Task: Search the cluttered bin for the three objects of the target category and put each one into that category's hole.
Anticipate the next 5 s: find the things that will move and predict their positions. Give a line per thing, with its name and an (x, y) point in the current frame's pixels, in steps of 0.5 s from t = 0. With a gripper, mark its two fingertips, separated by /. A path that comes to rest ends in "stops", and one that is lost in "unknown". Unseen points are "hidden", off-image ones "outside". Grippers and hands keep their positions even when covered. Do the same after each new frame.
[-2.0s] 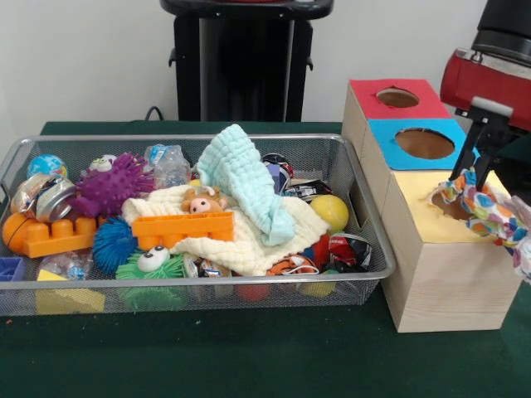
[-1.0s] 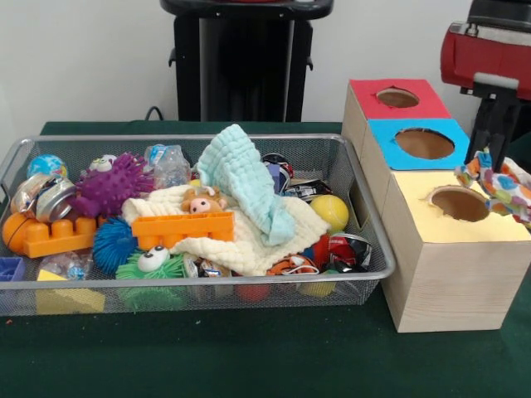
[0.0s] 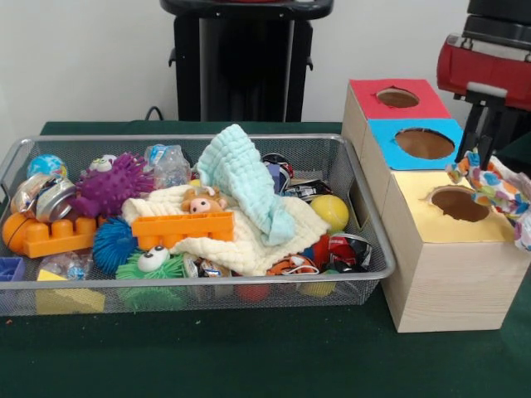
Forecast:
crumpled polka-dot paper: (510, 201) (499, 202) (498, 207) (499, 216) (498, 216) (501, 213) (512, 210) (516, 205) (509, 196) (483, 194) (467, 197)
gripper: (466, 166)/(466, 166) (448, 168)/(448, 168) (446, 176)/(446, 176) (440, 202)/(440, 202) (437, 215)/(437, 215) (442, 210)/(442, 210) (459, 201)/(459, 201) (471, 212)/(471, 212) (458, 224)/(458, 224) (432, 233)/(432, 233) (428, 246)/(428, 246)

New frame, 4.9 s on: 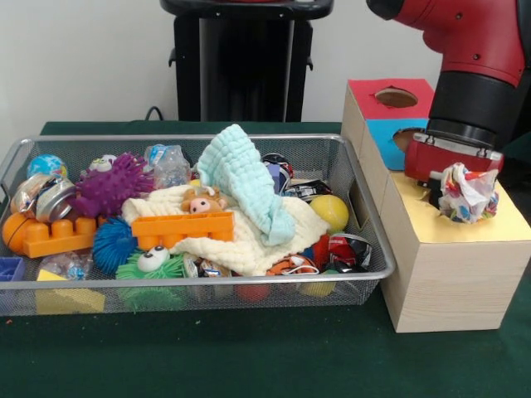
crumpled polka-dot paper: (467, 197) (467, 199) (467, 200) (467, 200) (467, 200) (467, 200) (467, 200) (468, 199) (477, 200) (494, 206) (497, 214)
gripper: (428, 242)/(428, 242) (430, 249)/(430, 249) (430, 249)/(430, 249) (431, 249)/(431, 249) (430, 249)/(430, 249) (431, 249)/(431, 249) (431, 249)/(431, 249) (431, 249)/(431, 249) (433, 245)/(433, 245) (440, 213)/(440, 213) (447, 192)/(447, 192)

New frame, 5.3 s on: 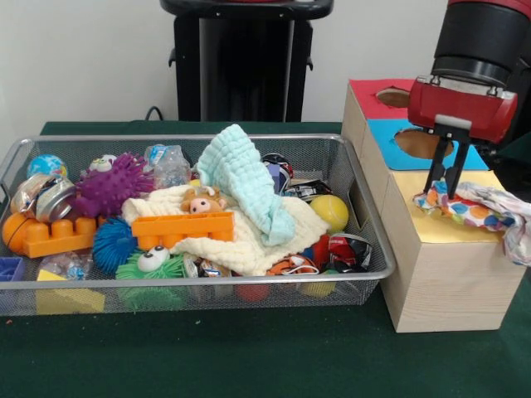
crumpled polka-dot paper: (491, 216) (481, 219) (480, 214) (482, 209) (485, 208) (493, 212) (501, 213) (495, 202) (482, 197) (463, 194) (464, 194)
gripper: (435, 194)/(435, 194) (420, 200)/(420, 200) (422, 202)/(422, 202) (425, 197)/(425, 197) (430, 190)/(430, 190) (447, 188)/(447, 188) (461, 198)/(461, 198) (452, 212)/(452, 212) (445, 231)/(445, 231) (435, 247)/(435, 247) (437, 248)/(437, 248)

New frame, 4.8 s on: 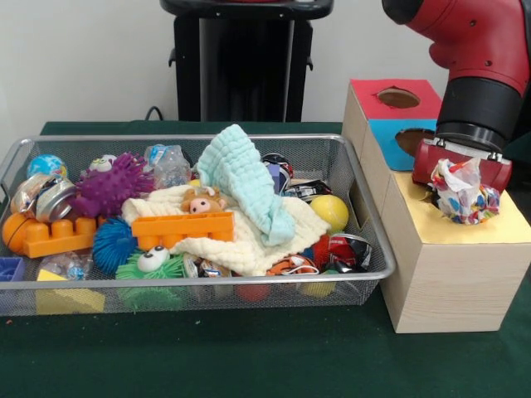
crumpled polka-dot paper: (464, 194) (464, 194) (464, 194) (464, 194) (465, 194) (465, 194) (463, 193) (469, 193) (478, 206) (484, 234) (481, 241)
gripper: (437, 248)/(437, 248) (437, 248)/(437, 248) (437, 248)/(437, 248) (438, 248)/(437, 248) (438, 248)/(437, 248) (438, 248)/(438, 248) (436, 247)/(436, 247) (437, 241)/(433, 239) (447, 222)/(439, 219) (446, 210)/(434, 207) (439, 218)/(401, 206)

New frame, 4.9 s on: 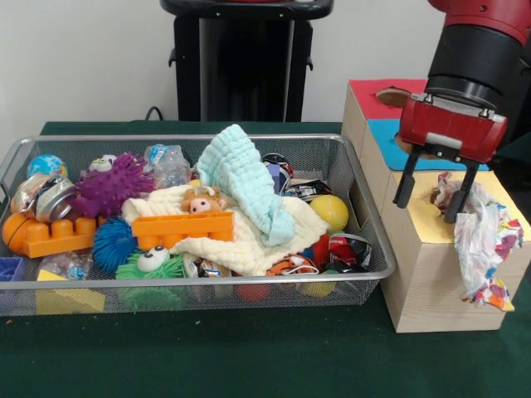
crumpled polka-dot paper: (481, 240) (482, 244) (482, 246) (482, 246) (477, 317) (508, 382) (523, 389) stops
gripper: (440, 217)/(403, 205) (438, 223)/(401, 211) (437, 224)/(400, 212) (438, 224)/(400, 213) (436, 212)/(397, 201) (439, 195)/(399, 185) (444, 193)/(403, 184) (442, 196)/(402, 186) (466, 225)/(423, 214) (486, 234)/(440, 223) (450, 236)/(402, 224)

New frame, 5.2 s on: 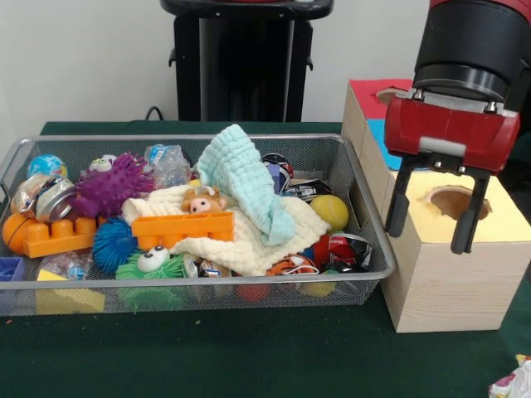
gripper: (445, 246)/(396, 233) (478, 268)/(425, 256) (513, 294)/(460, 281) (516, 320)/(467, 307) (491, 339)/(445, 326) (490, 343)/(443, 329) (509, 340)/(458, 325) outside/(503, 326) outside/(502, 307) outside/(510, 290) outside/(496, 306)

